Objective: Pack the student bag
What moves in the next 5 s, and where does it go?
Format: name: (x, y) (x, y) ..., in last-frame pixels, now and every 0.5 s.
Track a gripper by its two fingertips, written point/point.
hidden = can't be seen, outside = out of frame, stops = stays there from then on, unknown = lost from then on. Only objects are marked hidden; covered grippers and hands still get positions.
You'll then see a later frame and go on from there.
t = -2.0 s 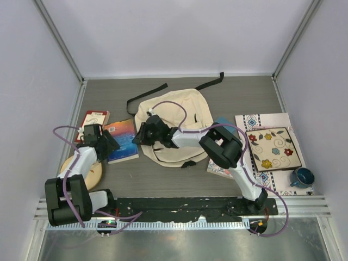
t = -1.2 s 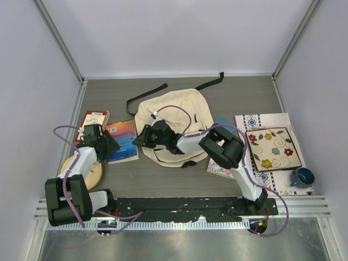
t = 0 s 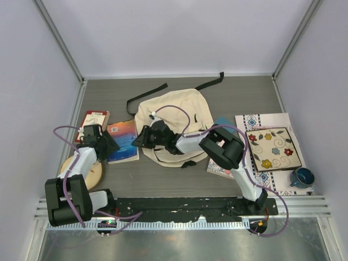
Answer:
blue and orange book: (121, 141) (121, 141) (121, 141) (124, 141) (128, 141) (137, 140) (147, 143) (155, 145) (157, 149) stops
robot's left gripper: (109, 156)/(119, 148) (109, 156)/(119, 148) (109, 156)/(119, 148) (102, 137)/(116, 126) (95, 126)/(111, 115) (111, 128)/(123, 117) (120, 127)/(130, 117) (135, 149)/(142, 139) (142, 148)/(150, 140) (144, 149)/(151, 141) (144, 145)/(150, 138)
robot's right gripper: (132, 145)/(135, 146) (131, 145)/(135, 146) (131, 145)/(133, 146) (131, 149)/(133, 150) (135, 141)/(137, 142) (148, 129)/(149, 130) (159, 128)/(160, 129) (165, 146)/(166, 147) (168, 150)/(169, 152) stops

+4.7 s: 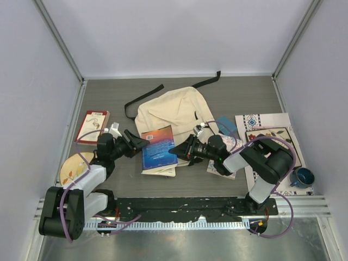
blue and orange book: (159, 150) (157, 149) (155, 148) (152, 142) (145, 127) (149, 118) (150, 117) (147, 115) (147, 115) (150, 113) (147, 115)
robot's left gripper: (144, 147)/(149, 141) (145, 142)/(150, 136) (147, 139)/(151, 134) (144, 132)/(147, 131) (135, 117)/(138, 115) (139, 108)/(141, 106) (141, 107)/(143, 105) (136, 105)/(138, 103) (133, 109)/(136, 107) (139, 115)/(147, 109) (146, 113)/(148, 111)
robot's right gripper: (169, 152)/(170, 153) (168, 153)/(168, 154) (165, 155)/(166, 156) (166, 149)/(171, 154) (159, 148)/(165, 152) (149, 134)/(147, 148) (145, 132)/(141, 146) (146, 131)/(142, 140) (151, 131)/(149, 136) (155, 130)/(155, 133) (155, 133)/(156, 135)

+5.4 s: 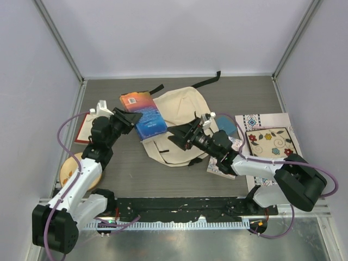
blue and orange book: (144, 116) (143, 113) (143, 110) (143, 108) (142, 108) (143, 109) (144, 110) (147, 111) (176, 111) (217, 108) (235, 120)
robot's left gripper: (139, 116)/(141, 113) (138, 111)/(140, 108) (137, 110)/(139, 107) (139, 109)/(141, 107) (138, 109)/(140, 106) (138, 111)/(139, 108) (139, 114)/(141, 111) (144, 117)/(145, 114) (144, 126)/(152, 118) (165, 135)/(181, 137) (187, 146)/(201, 158)
robot's right gripper: (167, 129)/(168, 137) (154, 137)/(153, 149) (152, 128)/(148, 139) (147, 116)/(142, 127) (157, 117)/(154, 123) (157, 117)/(155, 121) (158, 116)/(157, 120) (158, 115)/(157, 119) (176, 117)/(176, 120) (224, 110)/(228, 113) (238, 125)/(244, 128)

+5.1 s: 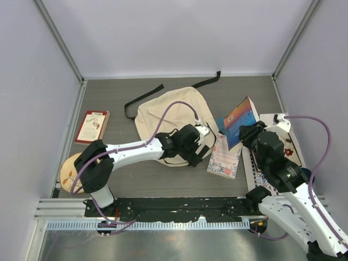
blue and orange book: (241, 124) (242, 125) (241, 127) (239, 129) (239, 129) (240, 131) (240, 132) (240, 132) (240, 133) (239, 133) (237, 135)
robot's left gripper: (186, 149)/(199, 161) (187, 153)/(196, 161) (191, 156)/(192, 156) (192, 155)/(192, 155) (192, 154)/(192, 154) (192, 152)/(193, 153) (193, 152)/(199, 156) (191, 150)/(200, 155) (194, 152)/(198, 155) (196, 153)/(196, 153) (193, 137)/(193, 137)
robot's right gripper: (242, 126)/(247, 129) (243, 127)/(248, 130) (242, 129)/(247, 132) (240, 131)/(245, 134) (240, 132)/(245, 135) (240, 134)/(245, 137) (240, 134)/(245, 137) (240, 134)/(245, 137) (240, 135)/(245, 138) stops

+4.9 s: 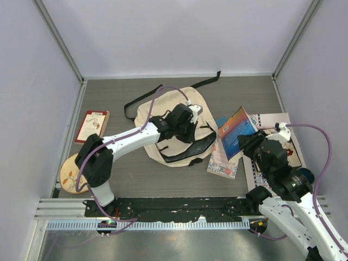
blue and orange book: (238, 134) (225, 145) (208, 149) (196, 141) (188, 134) (177, 126) (171, 122) (170, 124) (170, 119) (172, 123) (173, 125)
robot's left gripper: (194, 140)/(194, 140) (187, 123)/(187, 123) (188, 122)/(188, 122) (191, 124)/(191, 124) (193, 123)/(193, 123) (190, 122)/(190, 122) (189, 120)/(189, 120) (188, 119)/(188, 119) (185, 120)/(185, 120) (184, 124)/(184, 124) (181, 123)/(181, 123)
robot's right gripper: (239, 136)/(244, 139) (231, 147)/(234, 150) (211, 152)/(213, 155) (203, 140)/(204, 143) (196, 134)/(198, 138) (183, 126)/(184, 129) (178, 121)/(179, 124) (171, 130)/(174, 132) (171, 119)/(174, 122) (177, 119)/(182, 128) (179, 124)/(185, 135)

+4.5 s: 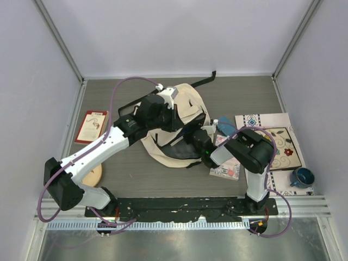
robot's left gripper: (184, 125)/(184, 125) (181, 123)/(181, 123) (181, 123)/(181, 123) (180, 123)/(180, 123) (180, 123)/(180, 123) (177, 125)/(177, 125) (177, 125)/(177, 125) (179, 125)/(179, 125) (177, 125)/(177, 125) (170, 126)/(182, 127) (111, 106)/(130, 99)
robot's right gripper: (177, 119)/(182, 128) (179, 125)/(185, 136) (183, 133)/(185, 137) (180, 126)/(181, 130) (177, 121)/(180, 128) (181, 129)/(186, 141) (185, 138)/(186, 141) (177, 128)/(178, 132) (178, 133)/(185, 144) (197, 131)/(204, 139) (193, 124)/(204, 129)

